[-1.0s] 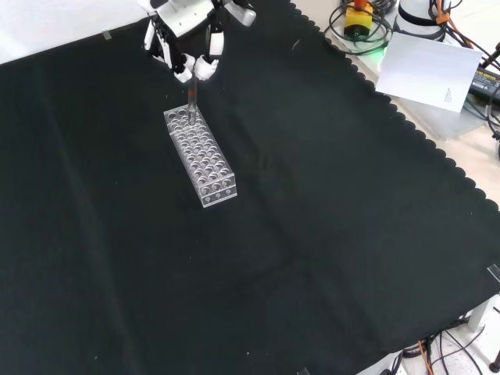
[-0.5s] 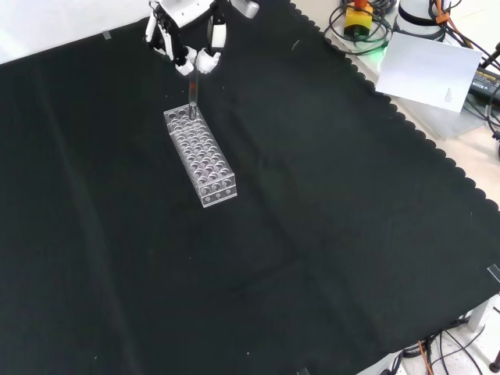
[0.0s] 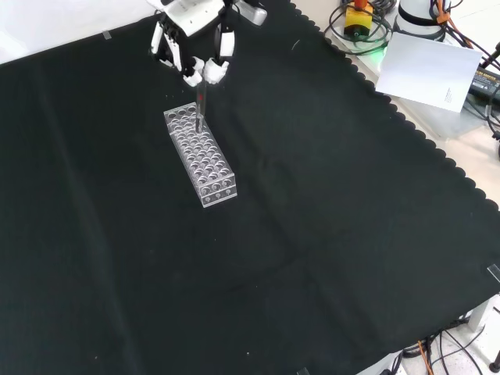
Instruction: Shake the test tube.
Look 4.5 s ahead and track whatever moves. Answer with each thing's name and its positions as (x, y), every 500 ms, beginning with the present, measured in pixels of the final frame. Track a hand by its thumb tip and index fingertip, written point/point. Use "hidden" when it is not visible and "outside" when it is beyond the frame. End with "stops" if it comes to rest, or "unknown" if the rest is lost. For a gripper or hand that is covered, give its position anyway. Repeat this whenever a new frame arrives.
clear glass test tube: (202, 102) (194, 86) (187, 70) (182, 55) (189, 77) (190, 81) (185, 67) (181, 53) (182, 55) (188, 77)
white and black robot hand: (208, 78)/(196, 82) (201, 62)/(189, 66) (194, 47)/(182, 49) (189, 32)/(177, 34) (196, 53)/(184, 57) (197, 57)/(185, 61) (193, 44)/(181, 47) (188, 31)/(176, 33) (189, 34)/(177, 35) (195, 54)/(183, 57)

